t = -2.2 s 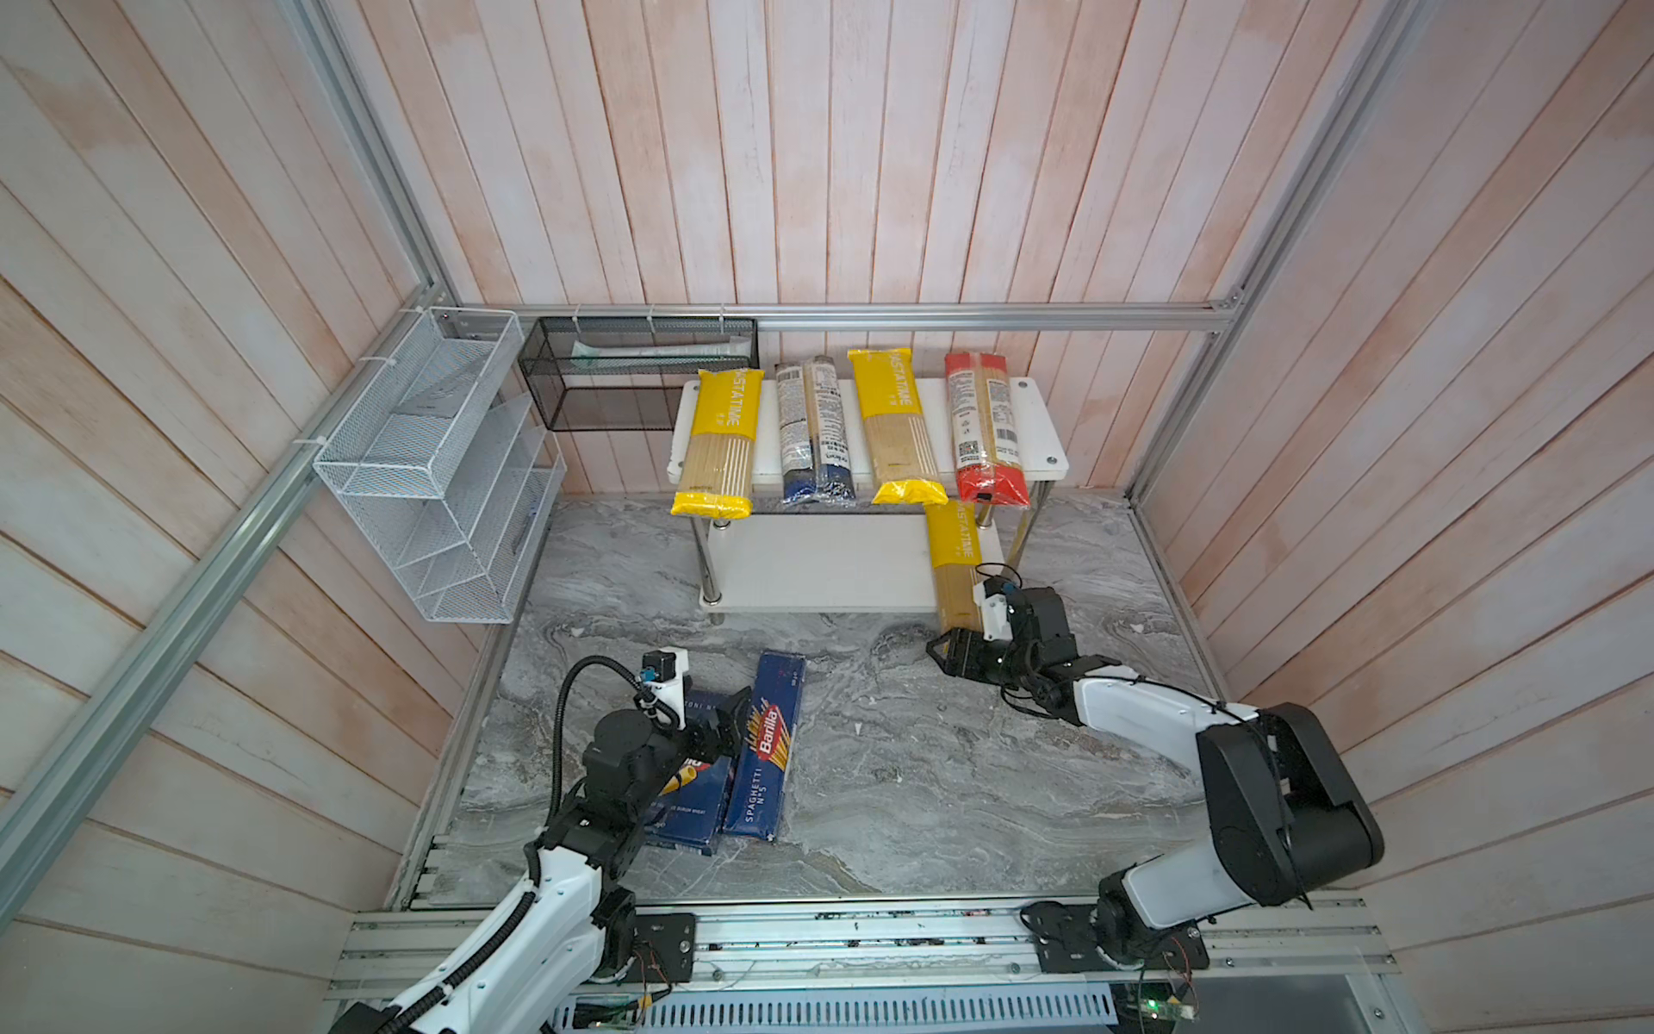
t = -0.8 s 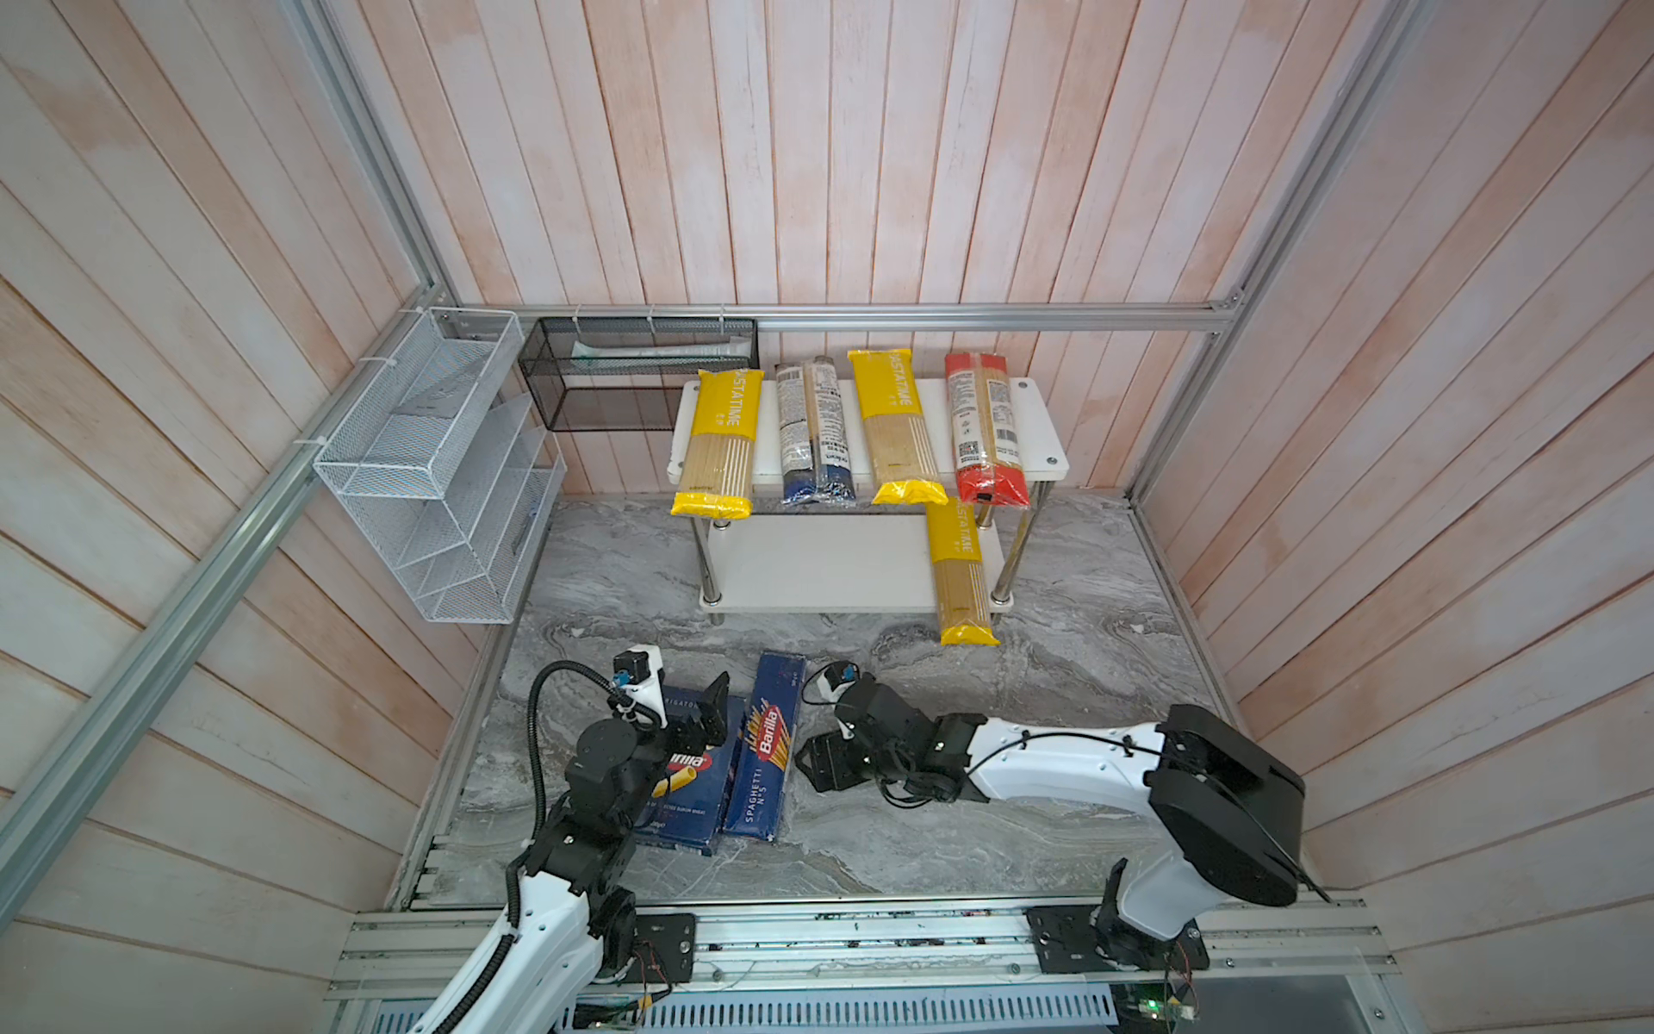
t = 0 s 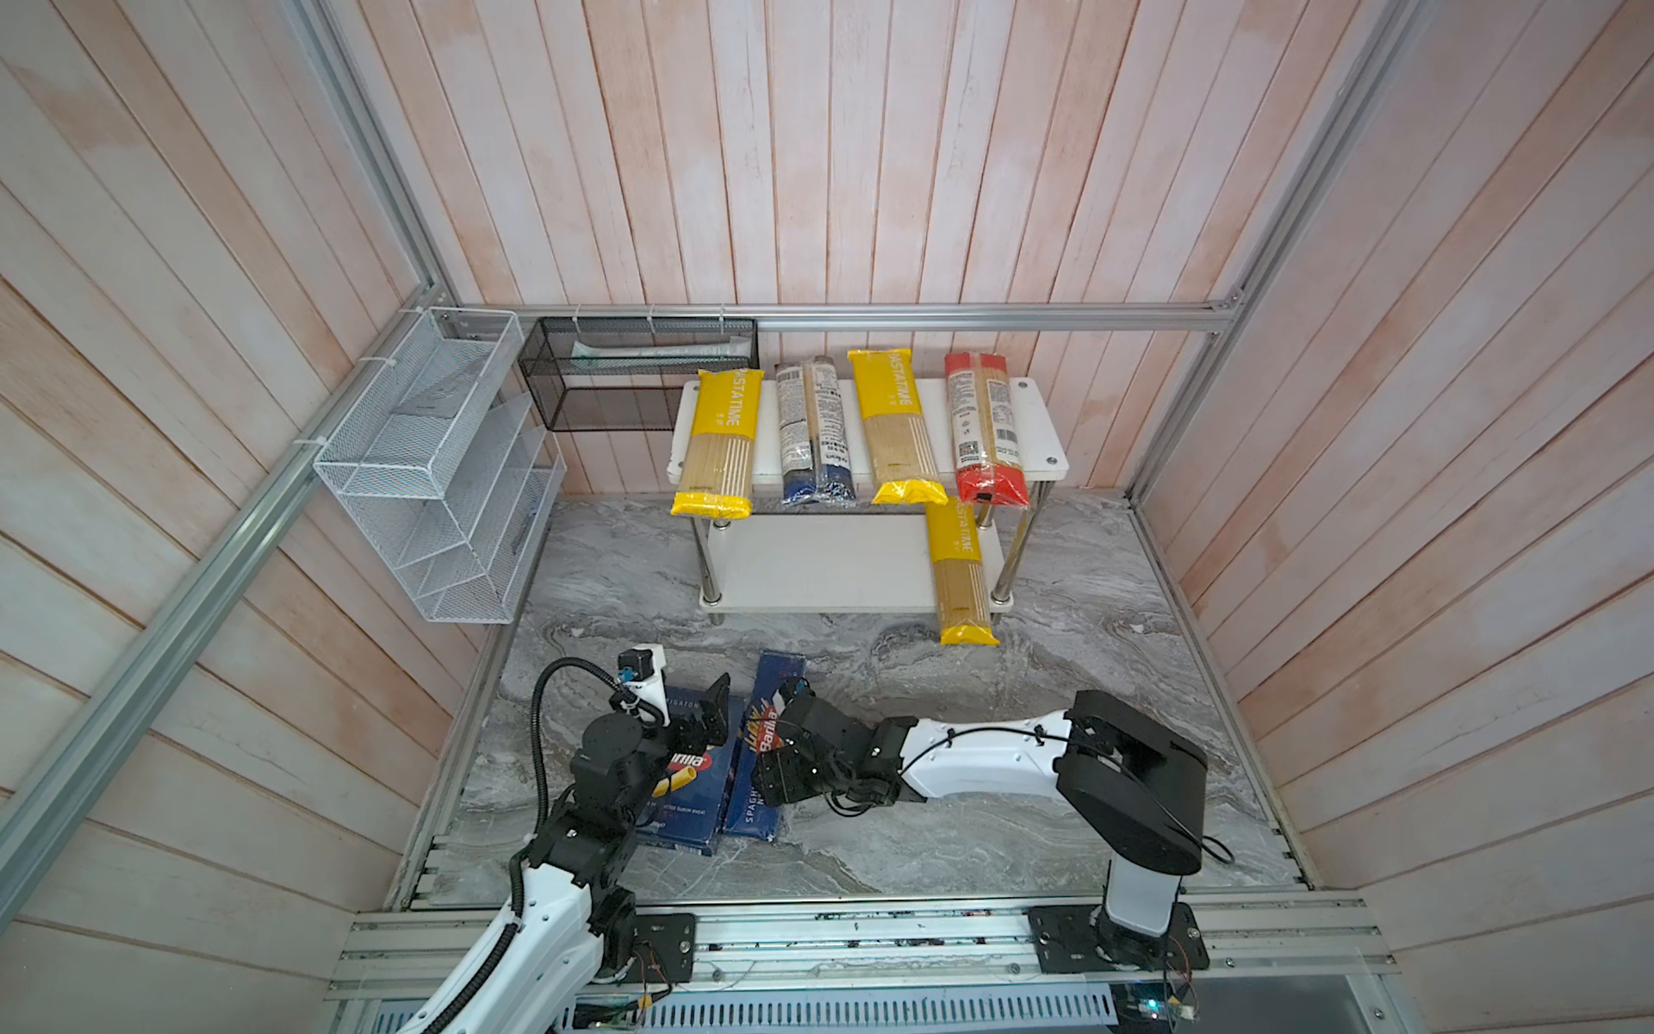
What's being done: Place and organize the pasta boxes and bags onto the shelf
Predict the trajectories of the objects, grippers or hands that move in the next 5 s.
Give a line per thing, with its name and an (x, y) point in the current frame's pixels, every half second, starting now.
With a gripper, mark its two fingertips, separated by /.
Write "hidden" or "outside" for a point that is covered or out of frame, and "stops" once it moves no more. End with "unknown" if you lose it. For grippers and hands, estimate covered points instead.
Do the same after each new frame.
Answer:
narrow blue spaghetti box: (765, 744) (765, 744) (768, 745) (776, 747) (778, 747) (778, 747) (793, 747) (793, 745) (798, 742) (822, 728) (854, 698)
robot's right gripper: (752, 780)/(799, 767) (754, 782)/(802, 769) (769, 782)/(818, 769) (801, 778)/(852, 766) (752, 786)/(806, 773) (750, 793)/(805, 780) (796, 806)/(852, 788) (789, 785)/(839, 763) (792, 778)/(828, 762) (821, 760)/(846, 751) (846, 726)/(869, 721)

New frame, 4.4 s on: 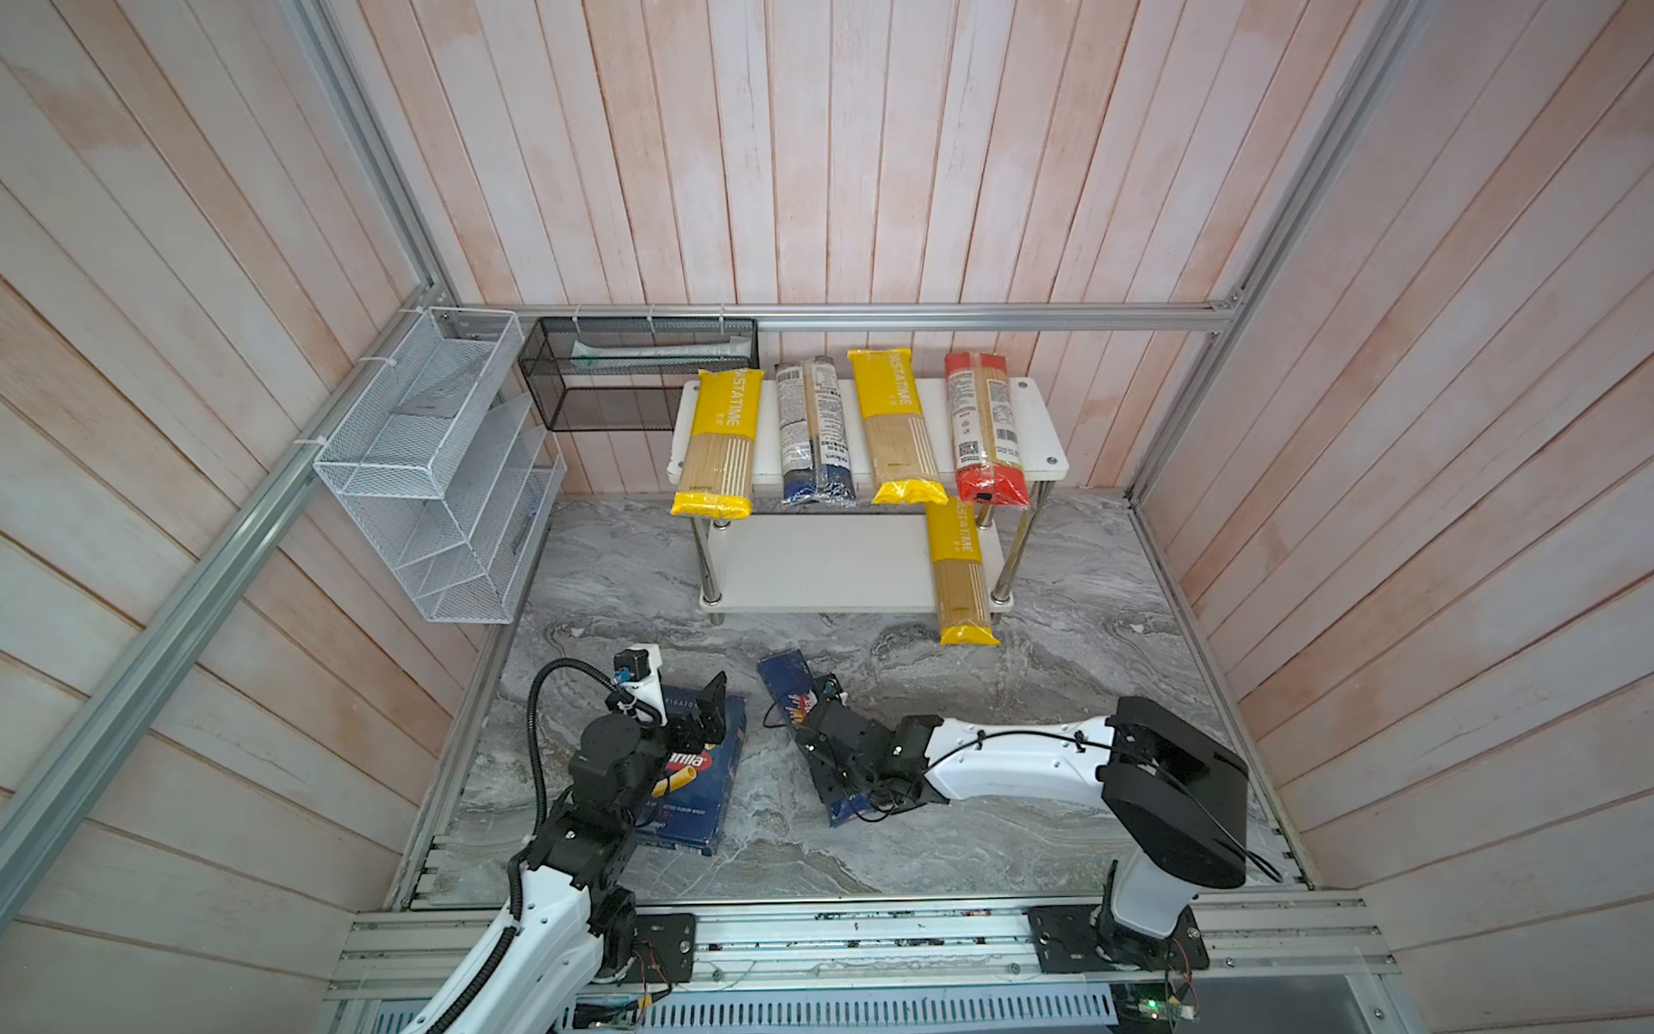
narrow blue spaghetti box: (817, 734) (845, 706) (888, 667) (915, 642) (924, 619) (918, 598) (912, 576) stops
robot's right gripper: (814, 766)/(839, 756) (840, 734)/(864, 728) (883, 696)/(906, 693) (911, 673)/(933, 672) (917, 642)/(939, 641) (898, 616)/(919, 616) (900, 597)/(920, 598) (899, 597)/(919, 598) (902, 594)/(923, 596) (895, 577)/(926, 582) (896, 603)/(932, 608)

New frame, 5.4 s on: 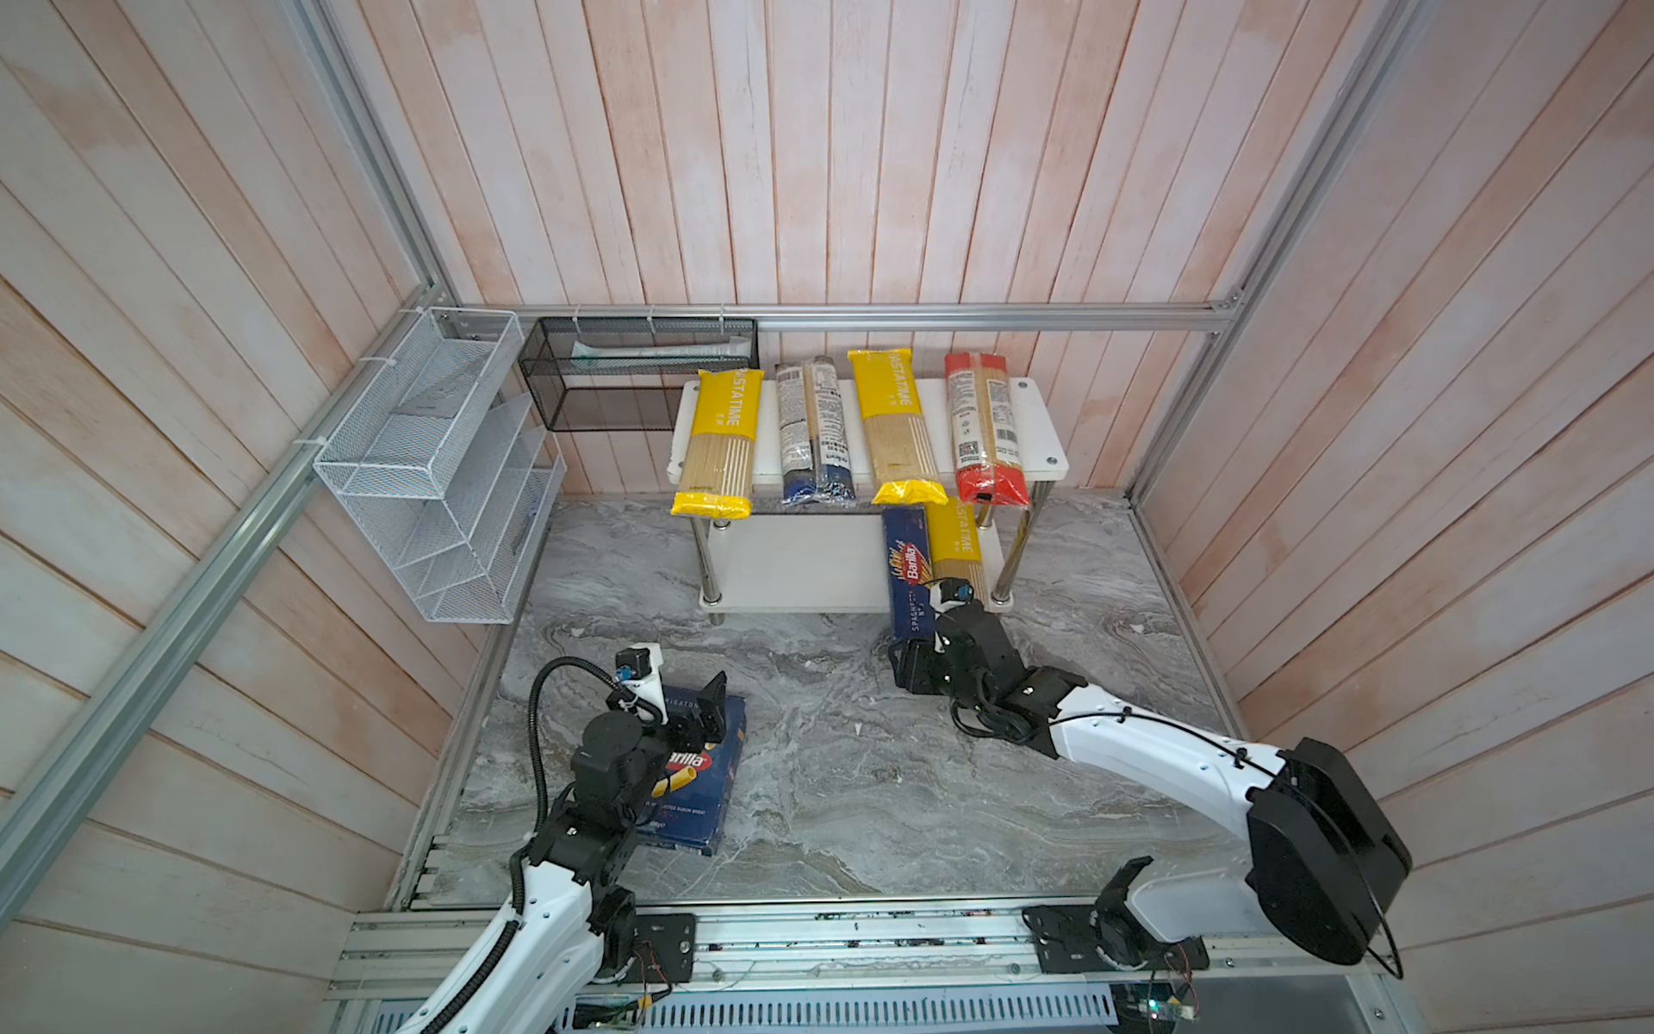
wide blue Barilla pasta box: (682, 773) (682, 773) (682, 771) (682, 770) (686, 771) (691, 772) (695, 773) (712, 777) stops
robot's left gripper: (660, 673)/(723, 676) (659, 674)/(722, 675) (650, 674)/(713, 672) (629, 661)/(692, 643) (615, 707)/(673, 674) (636, 713)/(689, 679) (670, 700)/(723, 674) (759, 672)/(814, 662) (658, 728)/(712, 686) (616, 796)/(671, 738) (628, 825)/(682, 769)
robot's right gripper: (890, 649)/(927, 652) (879, 660)/(917, 662) (881, 644)/(919, 645) (858, 660)/(896, 652) (879, 709)/(915, 696) (872, 730)/(905, 713) (881, 733)/(915, 716) (891, 728)/(928, 713) (822, 707)/(851, 690) (771, 719)/(797, 699) (759, 731)/(783, 711)

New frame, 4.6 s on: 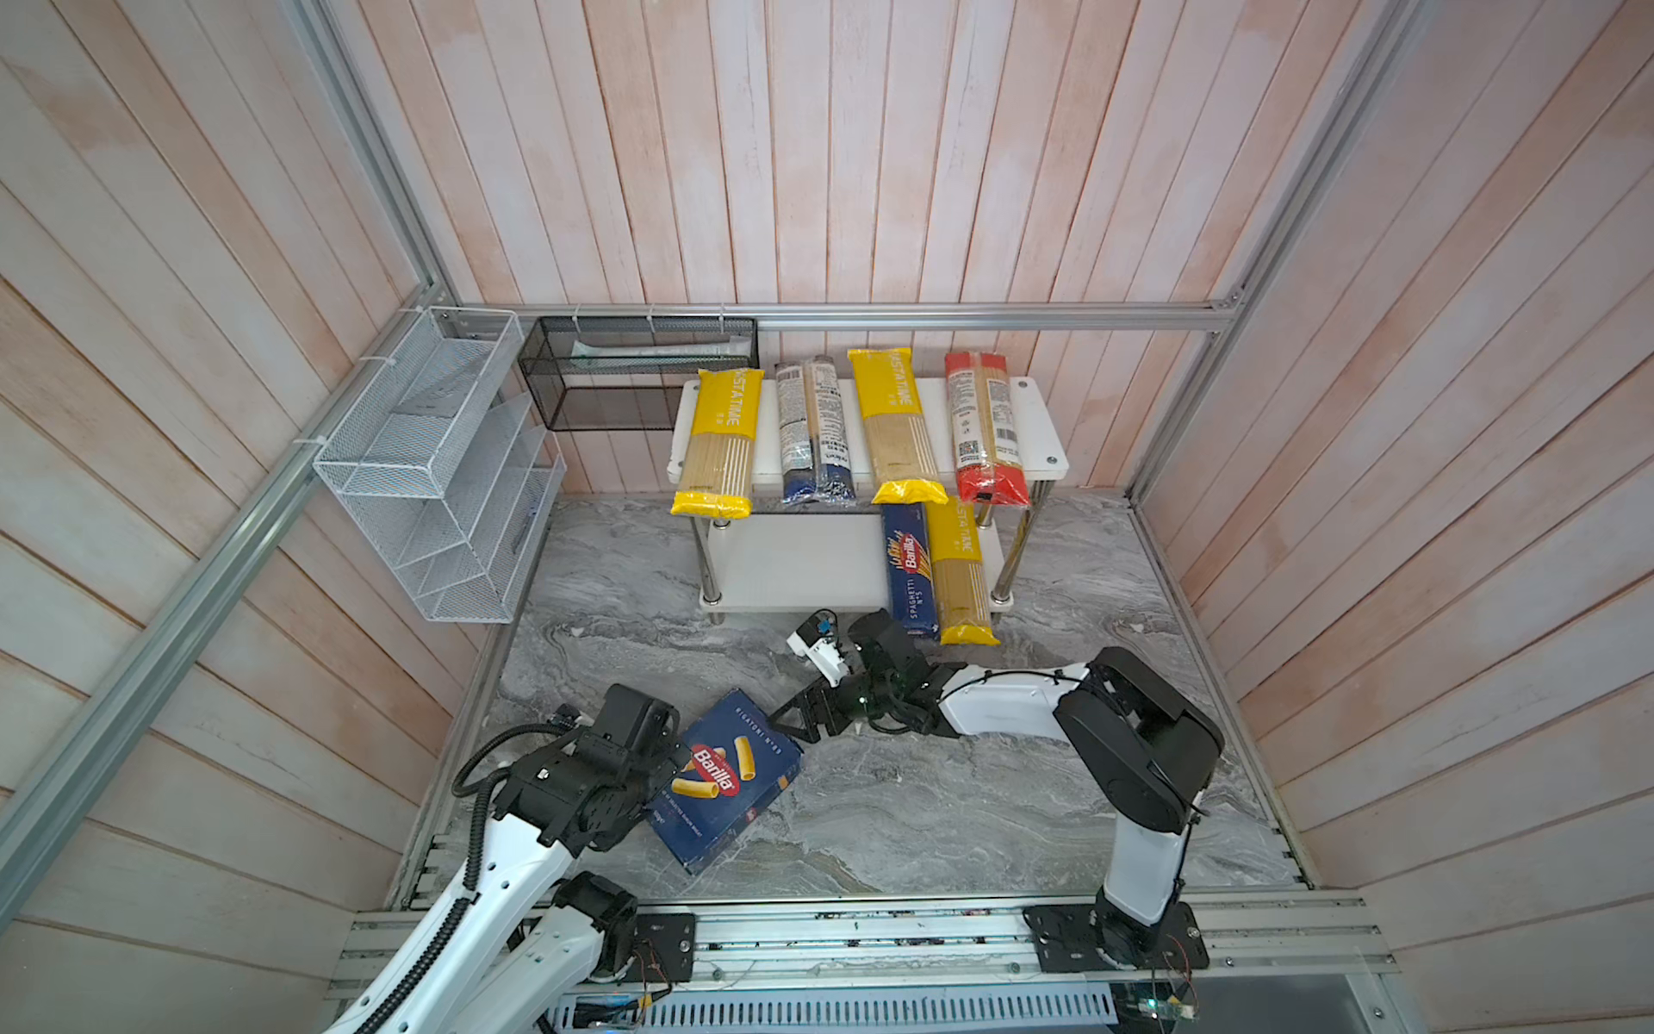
wide blue Barilla pasta box: (718, 778) (723, 775) (729, 773) (747, 769) (764, 765) (767, 761) (772, 756) (779, 733) (787, 705) (793, 675) (796, 640)
robot's left gripper: (617, 809)/(671, 750) (634, 816)/(688, 762) (648, 792)/(703, 747) (682, 765)/(740, 734) (686, 766)/(740, 735) (695, 758)/(750, 734) (703, 749)/(760, 730) (712, 724)/(770, 708) (721, 681)/(780, 668) (731, 640)/(791, 630) (732, 629)/(793, 621)
robot's right gripper: (768, 724)/(794, 704) (758, 731)/(781, 711) (759, 741)/(781, 722) (797, 744)/(823, 730) (817, 746)/(845, 737) (809, 750)/(834, 742) (810, 749)/(832, 743) (812, 740)/(833, 736) (814, 720)/(837, 716) (821, 683)/(844, 680) (830, 627)/(853, 627)

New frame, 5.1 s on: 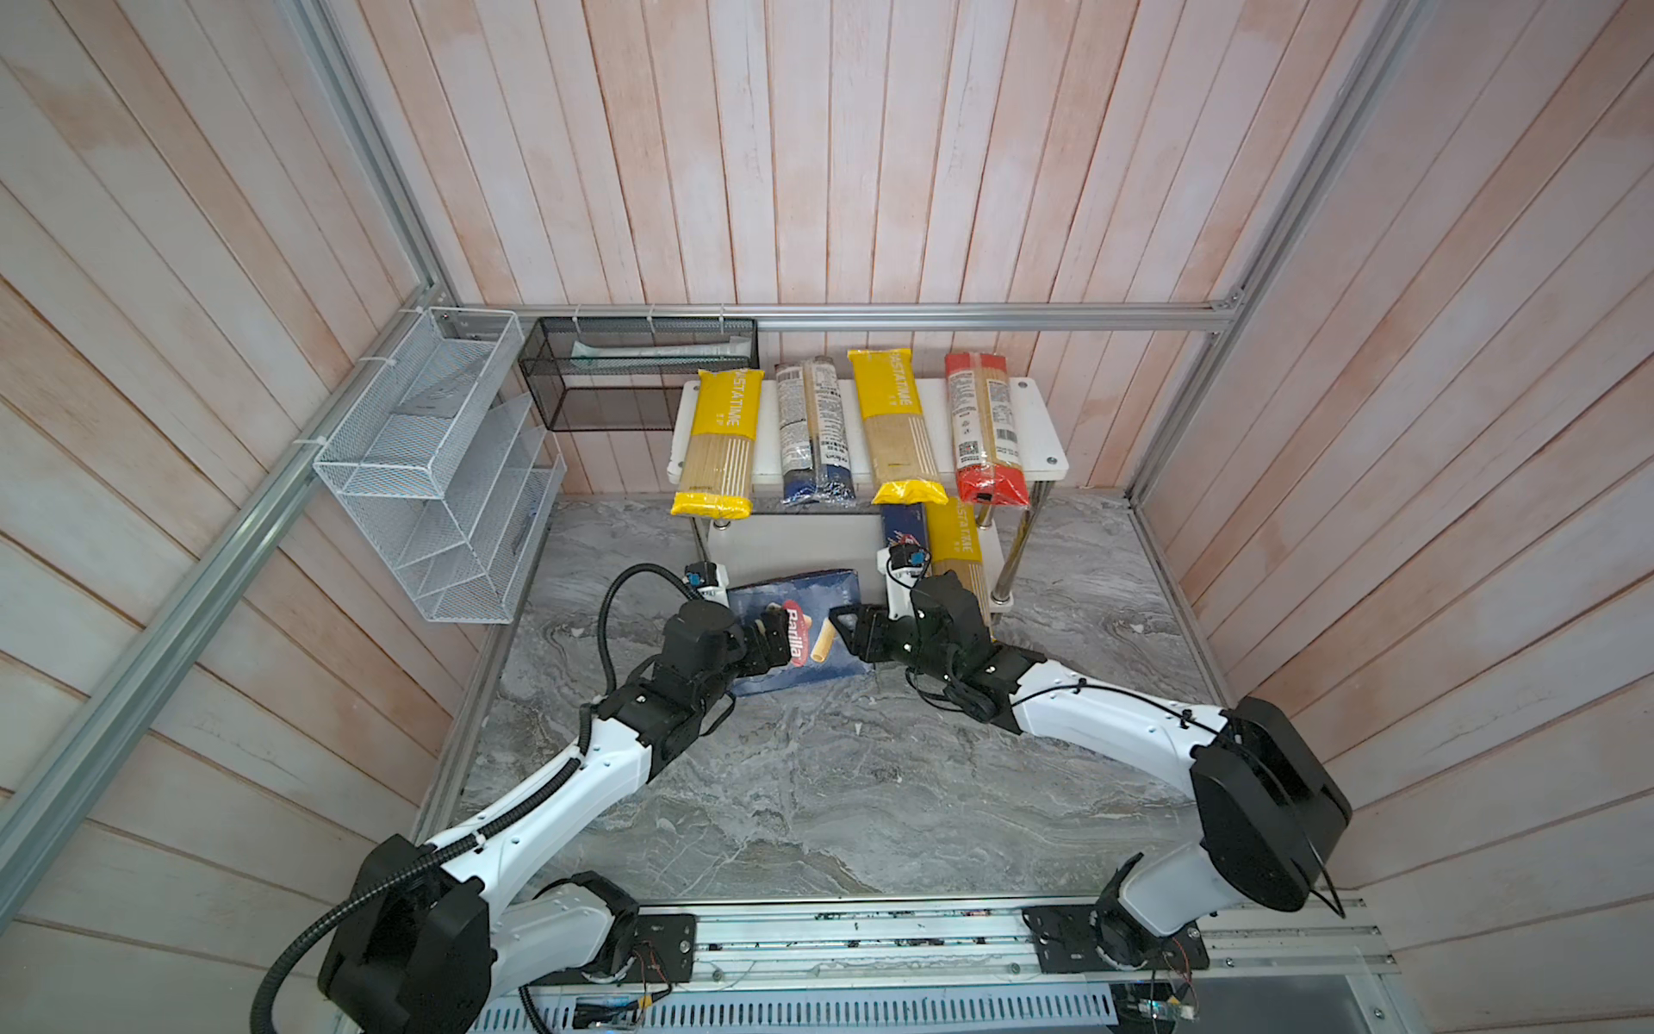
wide blue Barilla pasta box: (796, 633) (793, 607) (798, 599) (801, 590) (804, 582) stops
robot's left gripper: (728, 626)/(789, 616) (729, 600)/(787, 588) (735, 570)/(792, 557) (739, 552)/(794, 540) (741, 562)/(794, 548) (745, 562)/(795, 545) (744, 565)/(793, 544) (747, 558)/(796, 537) (744, 557)/(796, 539) (724, 573)/(779, 559) (694, 602)/(751, 587)
robot's right gripper: (828, 615)/(851, 614) (826, 586)/(847, 586) (832, 588)/(852, 590) (833, 580)/(852, 584) (838, 562)/(855, 567) (841, 537)/(858, 543) (841, 533)/(859, 542) (843, 545)/(870, 557) (851, 541)/(881, 552) (857, 557)/(891, 565) (829, 622)/(865, 617)

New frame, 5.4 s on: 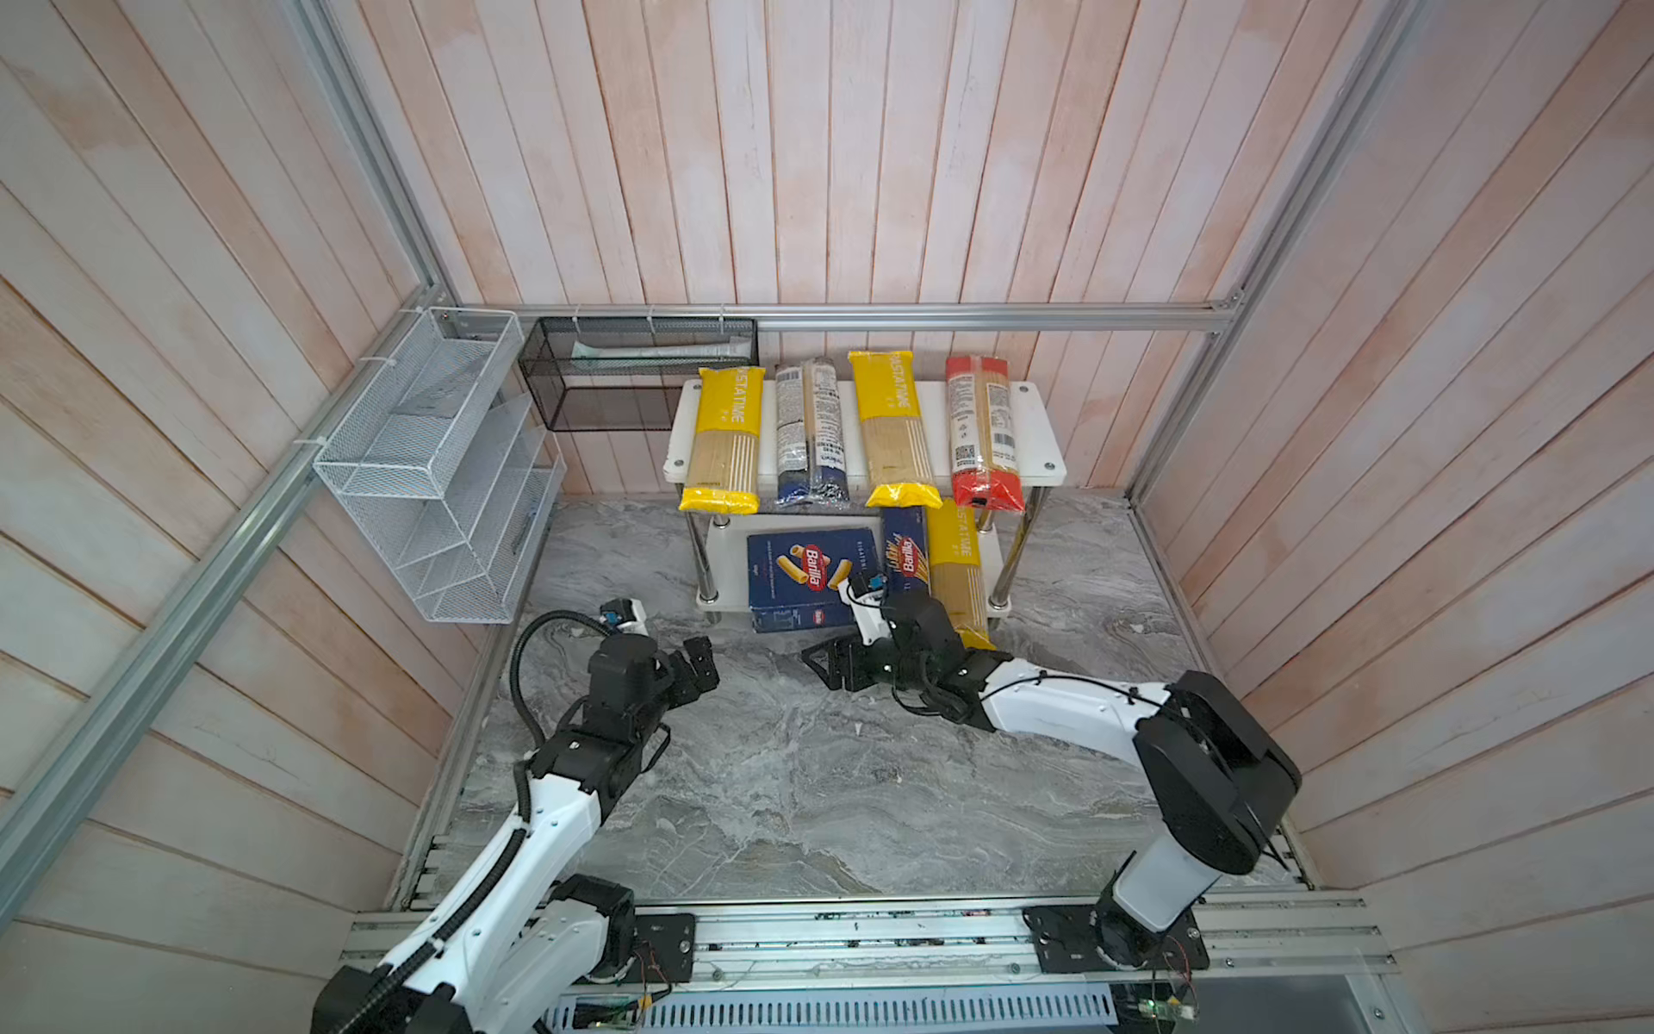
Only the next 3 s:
robot's left gripper: (647, 664)/(708, 642) (622, 697)/(684, 672) (619, 695)/(681, 671) (607, 691)/(672, 667) (584, 677)/(653, 656) (578, 665)/(646, 650) (599, 632)/(663, 624)
robot's right gripper: (802, 656)/(836, 645) (772, 634)/(805, 624) (756, 622)/(789, 612) (757, 606)/(790, 596) (833, 642)/(873, 629) (1076, 636)/(1139, 652) (1066, 646)/(1126, 658)

